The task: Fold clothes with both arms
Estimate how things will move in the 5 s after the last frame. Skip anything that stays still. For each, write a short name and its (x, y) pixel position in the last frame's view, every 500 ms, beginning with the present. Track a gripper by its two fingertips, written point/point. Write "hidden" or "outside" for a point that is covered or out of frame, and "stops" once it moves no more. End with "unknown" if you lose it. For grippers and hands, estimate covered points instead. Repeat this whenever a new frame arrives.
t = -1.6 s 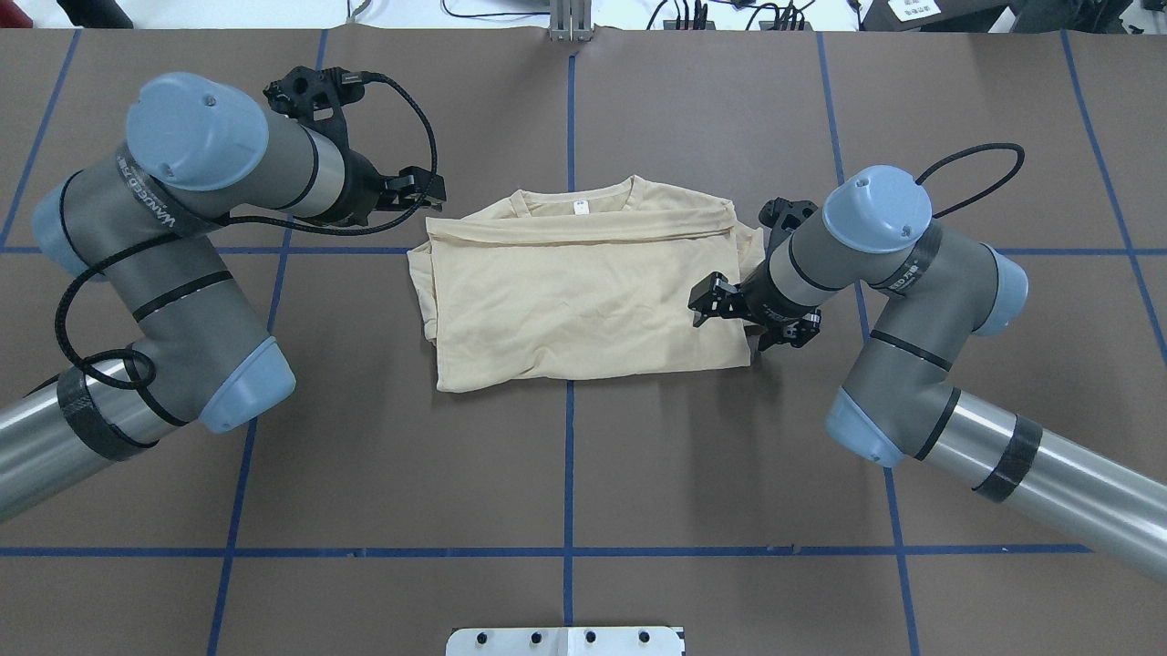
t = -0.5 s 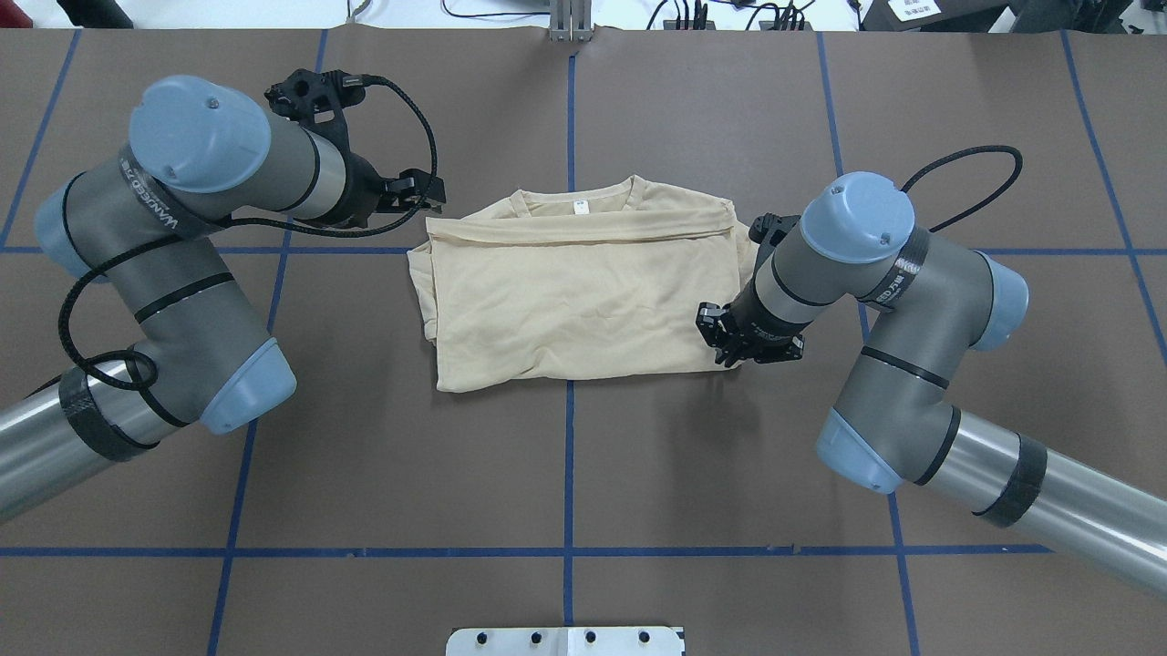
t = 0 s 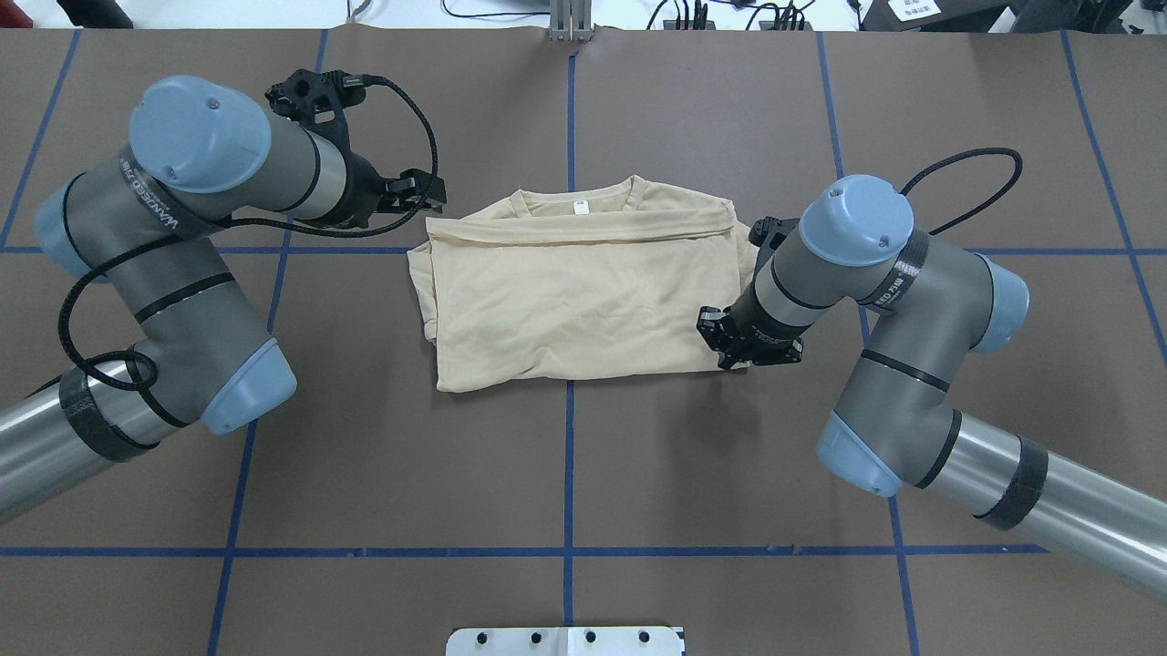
beige T-shirt: (583, 288) (583, 288) (583, 288) (583, 288) (592, 294) (636, 327) (692, 401) (720, 450) (726, 463) stops
robot's left gripper: (368, 218)/(436, 206) (369, 218)/(436, 206) (369, 218)/(436, 206) (369, 218)/(436, 205) (369, 218)/(436, 206) (369, 217)/(436, 205) (369, 217)/(436, 204) (369, 215)/(437, 202) (406, 257)/(474, 243) (488, 406)/(555, 387) (505, 467)/(569, 450)
robot's right gripper: (723, 362)/(723, 362) (720, 355)/(742, 362) (723, 352)/(753, 361) (733, 355)/(740, 358) (738, 356)/(739, 356) (785, 412)/(786, 412) (826, 547)/(828, 547) (819, 651)/(821, 651) (767, 557)/(817, 573) (745, 426)/(819, 448) (721, 368)/(794, 391)

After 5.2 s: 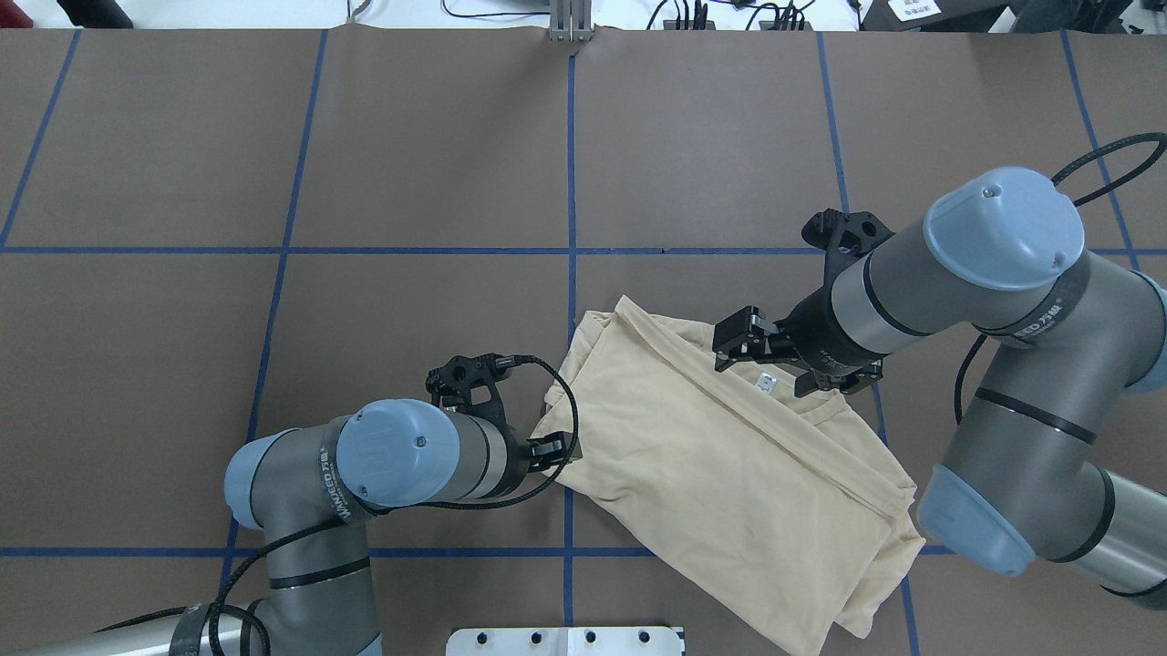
beige T-shirt: (726, 463) (726, 463) (726, 463) (726, 463) (726, 463) (726, 463) (722, 460) (705, 444) (664, 409) (622, 374) (592, 341)
robot's left gripper: (506, 469)/(567, 454) (513, 466)/(563, 454) (516, 458)/(560, 447) (517, 454)/(557, 444) (517, 452)/(554, 442) (531, 450)/(549, 445) (540, 434)/(542, 433) (511, 363)/(512, 362) (481, 285)/(482, 285) (496, 231)/(498, 231) (498, 186)/(499, 186)
robot's right gripper: (720, 365)/(792, 388) (721, 364)/(793, 387) (722, 364)/(794, 387) (723, 364)/(795, 387) (722, 364)/(794, 386) (724, 363)/(796, 386) (729, 358)/(801, 382) (732, 352)/(803, 376) (735, 346)/(806, 370) (736, 338)/(807, 362) (735, 336)/(806, 360)

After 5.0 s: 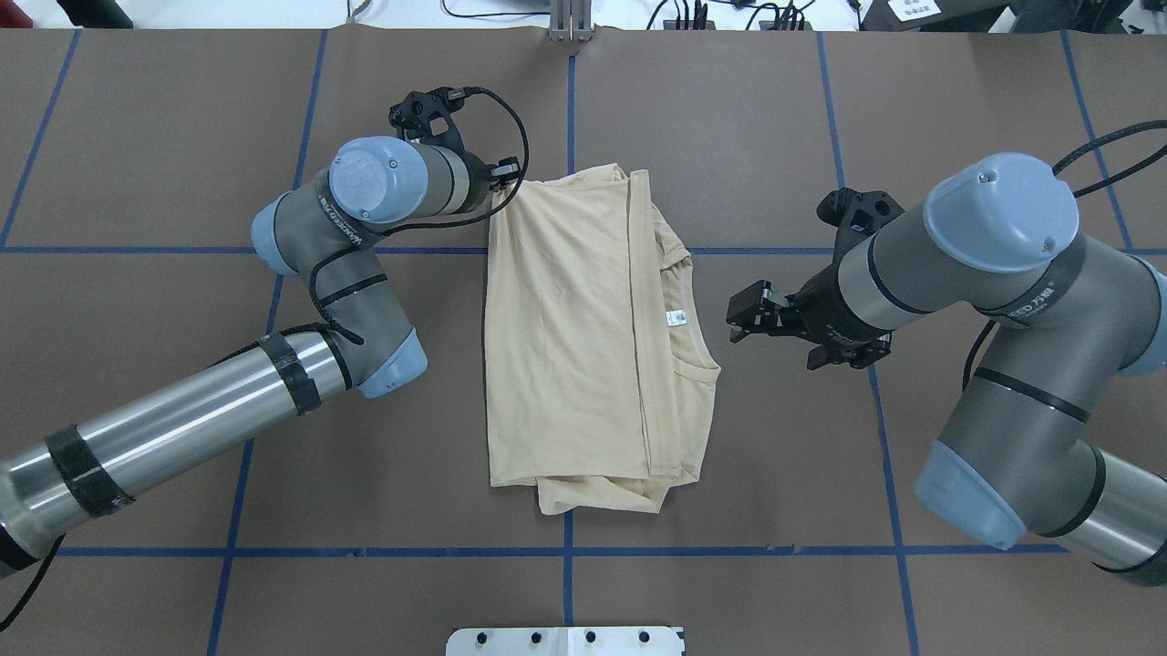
robot's left gripper: (498, 184)/(499, 184) (483, 178)/(516, 168) (426, 197)/(484, 182) (392, 212)/(456, 195) (385, 221)/(450, 204) stops
robot's right gripper: (735, 336)/(806, 360) (722, 333)/(793, 353) (687, 349)/(758, 351) (658, 401)/(727, 391) (636, 444)/(698, 425) (634, 460)/(685, 435) (635, 474)/(678, 448) (646, 473)/(668, 457) (655, 462)/(658, 460) (658, 456)/(660, 455) (671, 457)/(673, 456)

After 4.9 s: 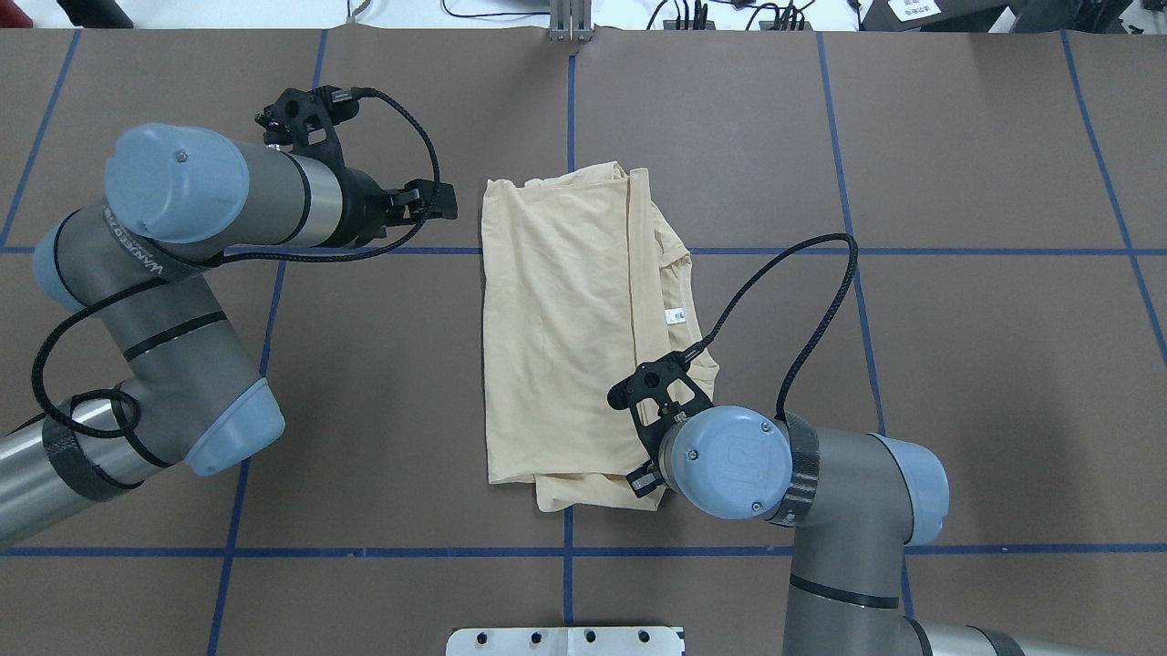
robot's right gripper: (669, 455)/(671, 454) (681, 463)/(682, 462) (683, 470)/(685, 470) (696, 460)/(698, 460) (694, 457)/(715, 450) (678, 456)/(742, 435) (659, 445)/(724, 423) (661, 447)/(725, 424) (662, 449)/(726, 426) (670, 442)/(734, 419) (695, 425)/(758, 402)

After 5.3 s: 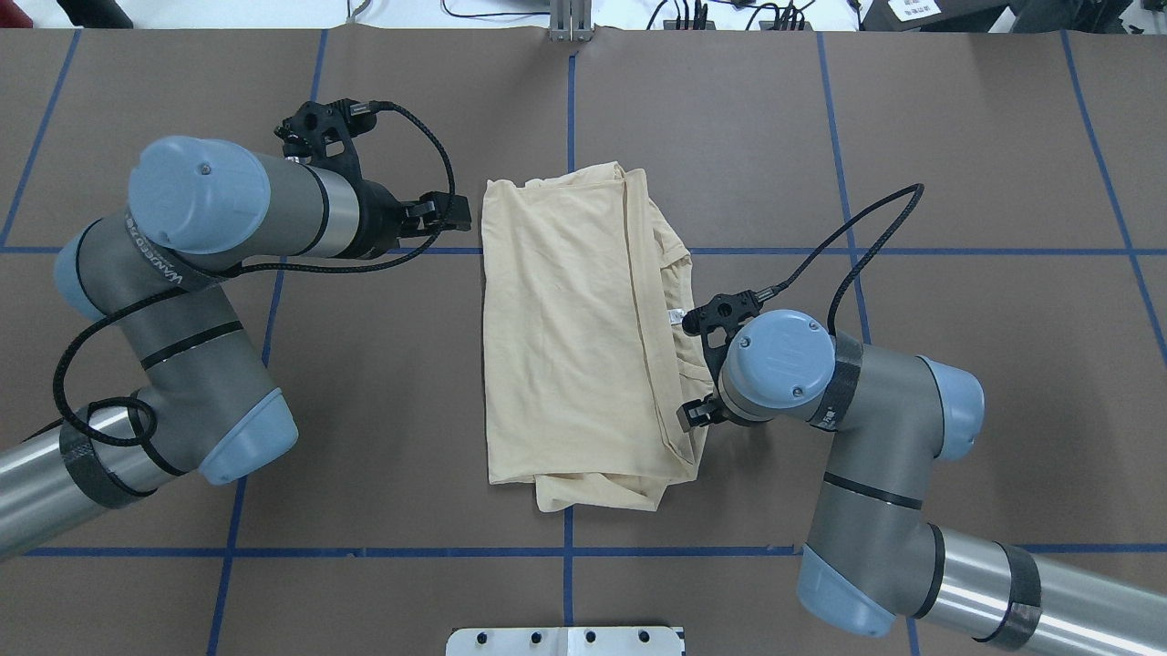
beige T-shirt: (589, 337) (589, 337) (589, 337) (589, 337) (589, 337) (592, 336) (596, 334) (600, 333) (607, 333) (624, 331) (631, 330)
robot's right gripper: (702, 417)/(765, 394) (670, 425)/(732, 400) (650, 444)/(711, 417) (656, 446)/(717, 419) (664, 439)/(725, 413) (681, 432)/(742, 407) (695, 420)/(756, 396) (700, 407)/(762, 384) (715, 400)/(776, 376) (749, 378)/(809, 352) (772, 345)/(831, 318)

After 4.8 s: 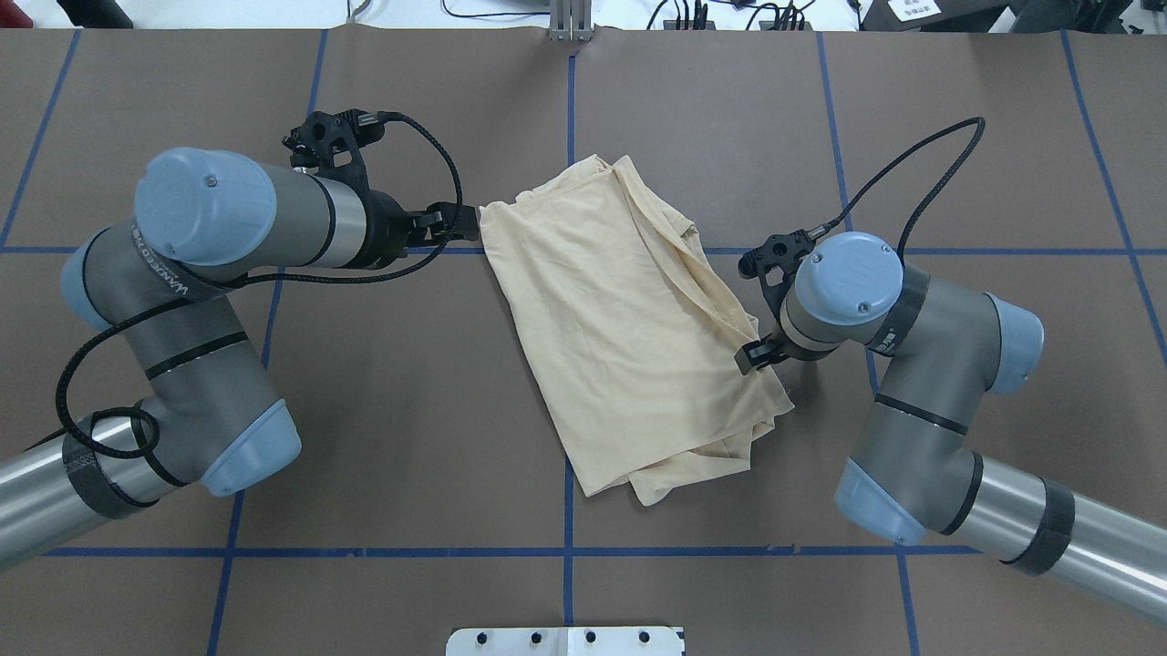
robot's left gripper: (407, 246)/(472, 231) (409, 243)/(475, 227) (408, 243)/(474, 227) (410, 241)/(476, 225) (410, 241)/(476, 225) (412, 239)/(479, 222) (415, 237)/(482, 221) (416, 237)/(483, 221) (417, 237)/(483, 221) (417, 237)/(484, 220) (448, 285)/(513, 260)
robot's right gripper: (758, 363)/(818, 336) (779, 327)/(838, 299) (705, 282)/(763, 254) (663, 257)/(717, 230) (663, 258)/(716, 232) (660, 258)/(713, 232) (664, 259)/(717, 233) (672, 246)/(725, 220) (685, 236)/(738, 209) (698, 221)/(752, 195) (693, 210)/(748, 189)

